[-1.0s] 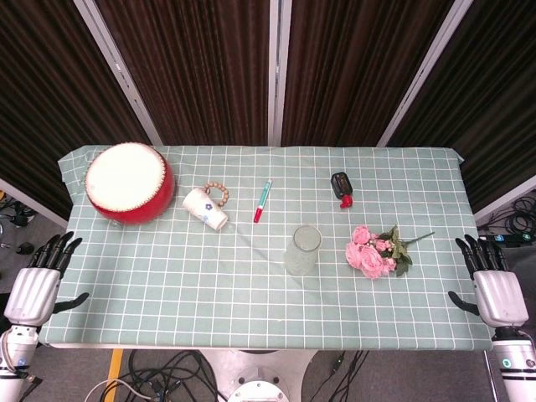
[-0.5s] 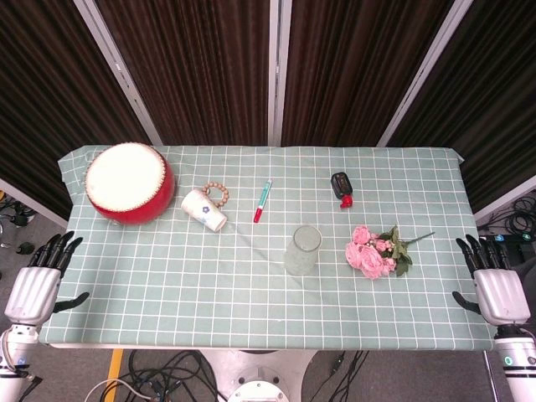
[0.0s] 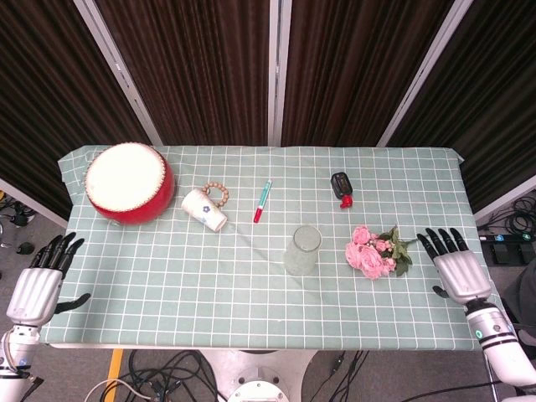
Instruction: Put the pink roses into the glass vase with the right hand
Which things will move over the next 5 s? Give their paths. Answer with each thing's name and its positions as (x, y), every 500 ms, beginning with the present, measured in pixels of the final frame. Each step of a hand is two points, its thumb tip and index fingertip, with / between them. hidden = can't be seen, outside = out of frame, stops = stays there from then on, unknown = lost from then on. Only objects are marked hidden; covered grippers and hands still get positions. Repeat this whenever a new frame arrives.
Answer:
pink rose bouquet: (379, 251) (379, 251) (379, 251) (379, 251) (382, 253) (388, 250) (386, 221) (366, 207) (359, 219) (353, 215) (341, 228)
left robot hand: (90, 295)/(84, 240) (87, 295)/(80, 239) (84, 296)/(77, 240) (82, 297)/(75, 241) (83, 297)/(76, 241) (85, 296)/(80, 241) (88, 297)/(83, 242) (85, 297)/(80, 242) (85, 298)/(80, 243) (83, 298)/(76, 243) (80, 299)/(72, 244)
right robot hand: (434, 287)/(418, 234) (402, 280)/(383, 232) (391, 275)/(372, 228) (386, 270)/(364, 226) (388, 269)/(365, 228) (394, 265)/(375, 225) (394, 234)/(379, 188) (371, 226)/(358, 172) (358, 236)/(346, 191) (351, 232)/(339, 191) (338, 244)/(320, 192)

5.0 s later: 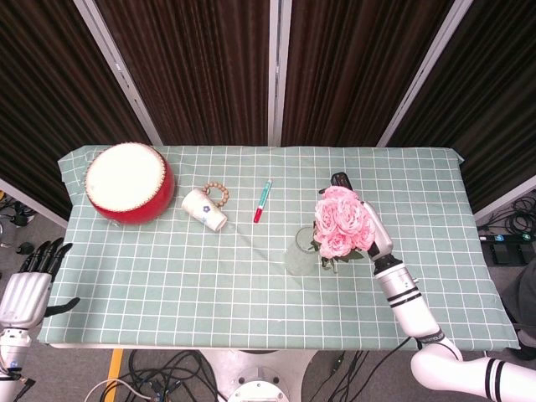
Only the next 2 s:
pink rose bouquet: (341, 228) (325, 224) (309, 217) (303, 216) (303, 216)
left robot hand: (80, 299)/(72, 244) (78, 299)/(71, 244) (82, 298)/(74, 243) (86, 297)/(80, 242) (89, 296)/(84, 241)
right robot hand: (338, 244)/(320, 192) (326, 252)/(328, 189) (344, 254)/(356, 184) (396, 269)/(412, 210) (435, 289)/(445, 239)

